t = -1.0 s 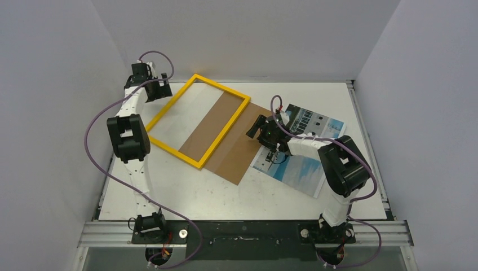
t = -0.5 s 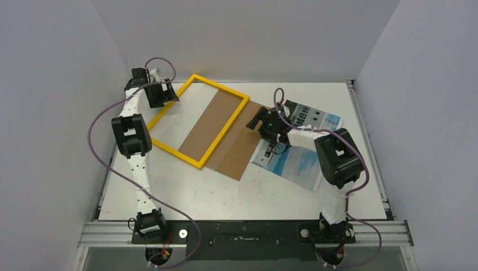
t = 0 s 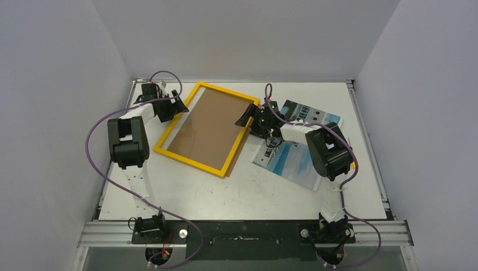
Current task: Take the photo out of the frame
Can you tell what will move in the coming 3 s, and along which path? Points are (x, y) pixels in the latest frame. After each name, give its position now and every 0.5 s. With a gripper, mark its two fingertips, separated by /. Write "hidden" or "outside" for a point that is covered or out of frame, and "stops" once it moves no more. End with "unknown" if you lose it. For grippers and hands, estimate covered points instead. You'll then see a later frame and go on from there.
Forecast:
yellow picture frame: (209, 127) (209, 130) (209, 134) stops
robot's left gripper: (174, 118)/(188, 111) (168, 138)/(182, 126) (155, 129)/(174, 117) (149, 145)/(171, 136) (143, 146)/(164, 138) (154, 140)/(175, 137) (156, 139)/(178, 137)
robot's right gripper: (236, 124)/(250, 133) (232, 122)/(246, 128) (265, 107)/(284, 109) (305, 127)/(327, 129) (312, 144)/(333, 148) (311, 139)/(332, 142) (311, 139)/(331, 142)

